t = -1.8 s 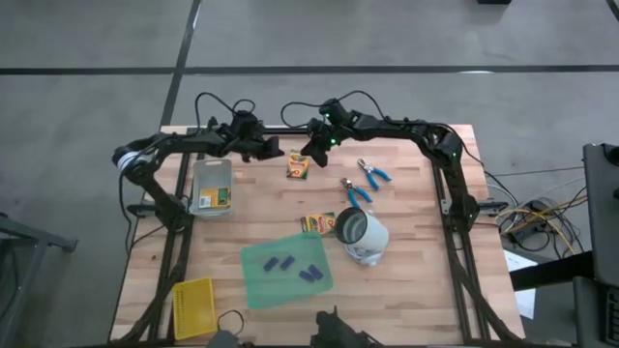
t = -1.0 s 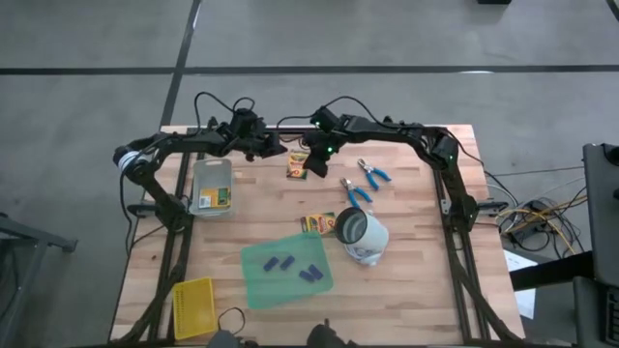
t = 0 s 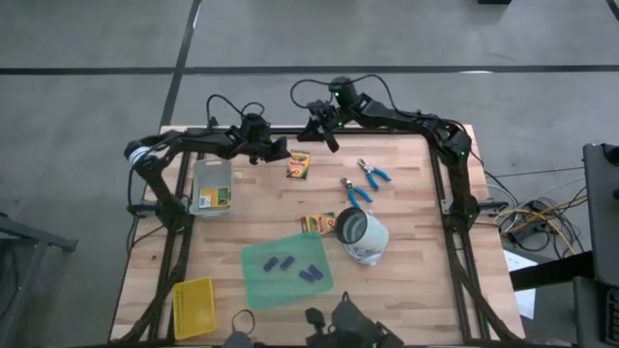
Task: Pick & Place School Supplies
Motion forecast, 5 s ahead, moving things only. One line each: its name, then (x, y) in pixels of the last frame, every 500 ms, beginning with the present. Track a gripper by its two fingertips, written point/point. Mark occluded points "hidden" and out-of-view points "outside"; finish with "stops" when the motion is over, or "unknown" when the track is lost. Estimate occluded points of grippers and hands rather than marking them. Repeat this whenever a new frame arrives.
yellow crayon box: (298, 164) (302, 166) (307, 167) (309, 167) (310, 167) (310, 165) (310, 164) (316, 165) (323, 166) (328, 166) (328, 166)
robot's left gripper: (287, 156)/(290, 155) (300, 163)/(303, 162) (314, 163)/(318, 162) (321, 161)/(324, 161) (319, 160)/(323, 159) (297, 158)/(301, 158) (297, 161)/(302, 161) (302, 165)/(306, 165) (313, 171)/(317, 171) (320, 161)/(324, 160) (321, 157)/(325, 157)
robot's right gripper: (298, 139)/(297, 137) (312, 139)/(311, 137) (336, 134)/(336, 132) (343, 137)/(342, 135) (343, 137)/(342, 135) (343, 137)/(342, 134) (342, 135)/(342, 133) (342, 135)/(342, 133) (343, 135)/(342, 133) (347, 140)/(347, 138) (340, 152)/(340, 150)

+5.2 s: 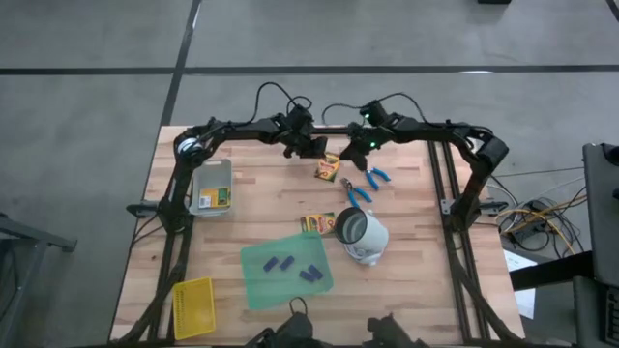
robot's right gripper: (338, 158)/(339, 157) (336, 164)/(336, 162) (333, 163)/(334, 162) (336, 170)/(337, 170) (334, 164)/(336, 163) (335, 164)/(336, 163) (336, 167)/(337, 166) stops

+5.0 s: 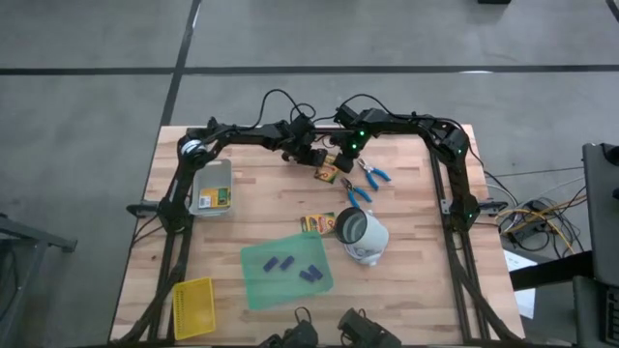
yellow crayon box: (329, 169) (330, 168) (331, 167) (332, 167) (331, 165) (327, 157) (299, 148) (242, 161) (214, 180) (218, 189) (219, 189)
robot's left gripper: (317, 164)/(321, 165) (318, 165)/(322, 166) (324, 163)/(328, 164) (324, 163)/(326, 163) (324, 161)/(325, 162) (322, 153)/(324, 153) (300, 139)/(302, 139) (238, 151)/(240, 151) (210, 171)/(213, 171) (223, 186)/(226, 186) (224, 186)/(227, 186)
robot's right gripper: (337, 170)/(338, 168) (338, 170)/(338, 169) (339, 172)/(340, 171) (338, 169)/(339, 167) (339, 159)/(340, 158) (340, 139)/(340, 137) (344, 133)/(345, 131) (341, 128)/(341, 126) stops

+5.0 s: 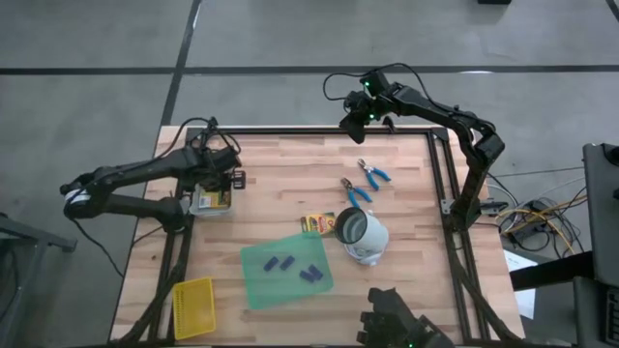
robot's left gripper: (224, 186)/(227, 186) (221, 177)/(224, 177) (216, 180)/(221, 180) (201, 185)/(209, 186) (206, 182)/(216, 182) (253, 148)/(261, 149) (268, 132)/(274, 135) (273, 140)/(277, 148) (272, 139)/(277, 147) (264, 120)/(268, 128) (265, 121)/(269, 129)
robot's right gripper: (338, 127)/(339, 125) (338, 127)/(339, 125) (338, 127)/(339, 125) (338, 127)/(339, 125) (339, 130)/(340, 128) (341, 133)/(341, 131) (336, 139)/(336, 138) (326, 157)/(326, 156) (320, 189)/(319, 188) (315, 197)/(314, 196) (315, 206)/(314, 205)

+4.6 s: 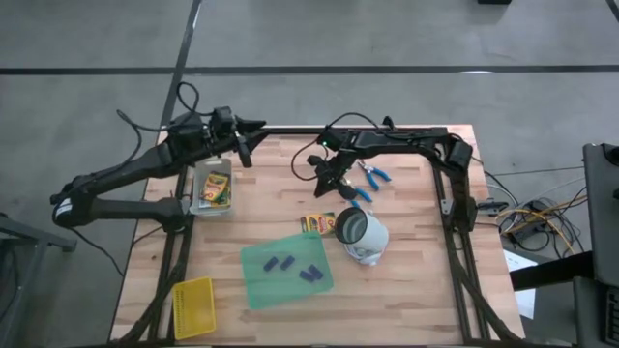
yellow crayon box: (318, 223) (318, 223) (318, 223) (318, 224) (318, 220) (315, 206) (314, 200) stops
robot's right gripper: (315, 198)/(314, 197) (315, 208)/(314, 207) (323, 215)/(322, 214) (325, 221)/(324, 220) (325, 215)/(324, 214) (320, 195)/(320, 194) (323, 194)/(323, 193) (322, 194)/(322, 193) (320, 201)/(320, 200) (322, 198)/(322, 197) (323, 204)/(323, 203)

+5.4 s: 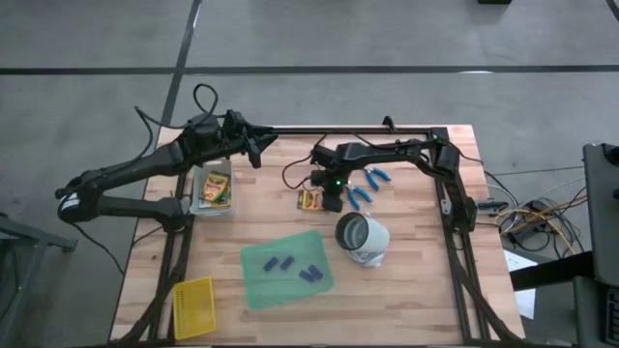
yellow crayon box: (314, 200) (315, 199) (314, 191) (314, 187) stops
robot's left gripper: (271, 127)/(276, 134) (271, 127)/(276, 134) (271, 127)/(276, 134) (271, 127)/(276, 134) (267, 137)/(273, 140) (278, 156)/(285, 156) (288, 169)/(295, 169) (291, 170)/(298, 169) (296, 164)/(302, 165) (285, 128)/(292, 132) (278, 121)/(285, 125)
robot's right gripper: (323, 206)/(323, 205) (326, 201)/(326, 200) (326, 192)/(326, 191) (321, 184)/(321, 183) (315, 173)/(315, 172) (313, 167)/(313, 166) (322, 164)/(322, 163) (325, 172)/(325, 171) (325, 172)/(325, 171) (315, 183)/(315, 183) (320, 178)/(321, 177)

